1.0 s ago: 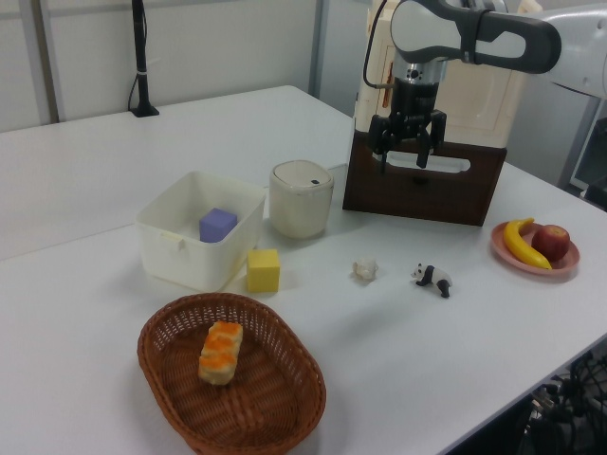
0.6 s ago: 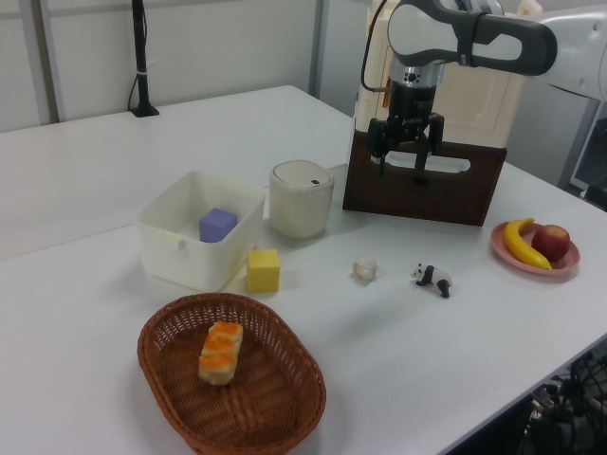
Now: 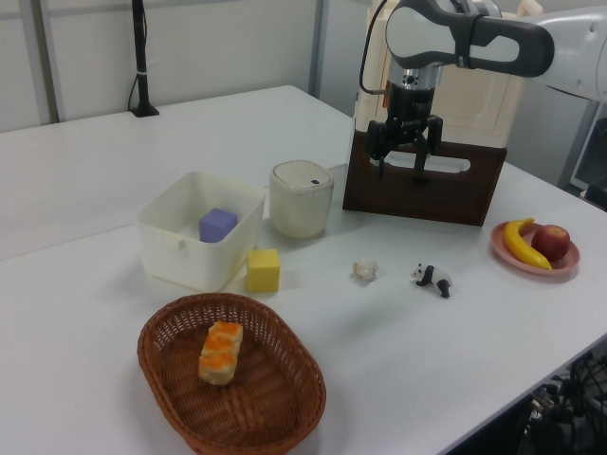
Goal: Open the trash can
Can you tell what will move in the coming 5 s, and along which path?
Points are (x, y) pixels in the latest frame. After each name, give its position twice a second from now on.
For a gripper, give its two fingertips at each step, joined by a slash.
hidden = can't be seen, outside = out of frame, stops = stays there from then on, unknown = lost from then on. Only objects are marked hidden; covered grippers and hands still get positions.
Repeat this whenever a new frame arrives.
gripper: (417, 171)/(379, 176) (413, 171)/(375, 176) (404, 169)/(366, 174) (398, 165)/(361, 171) (380, 170)/(347, 175) (332, 168)/(322, 170) (312, 148)/(312, 148) (301, 164)/(301, 164) (299, 178)/(299, 178) stops

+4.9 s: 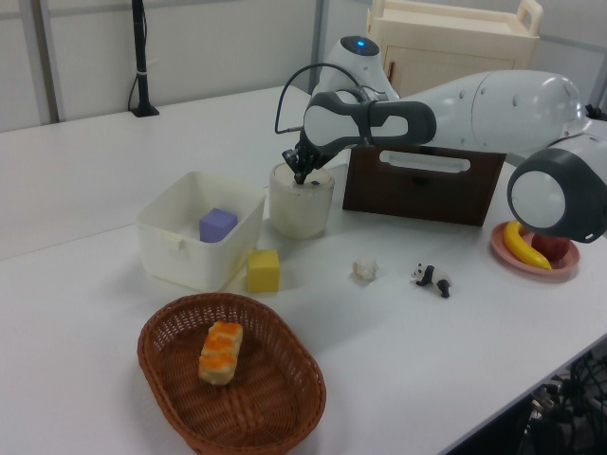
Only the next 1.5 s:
gripper: (299, 180)/(299, 180) (317, 173)/(316, 174) (384, 154)/(358, 157) (406, 148)/(367, 150)

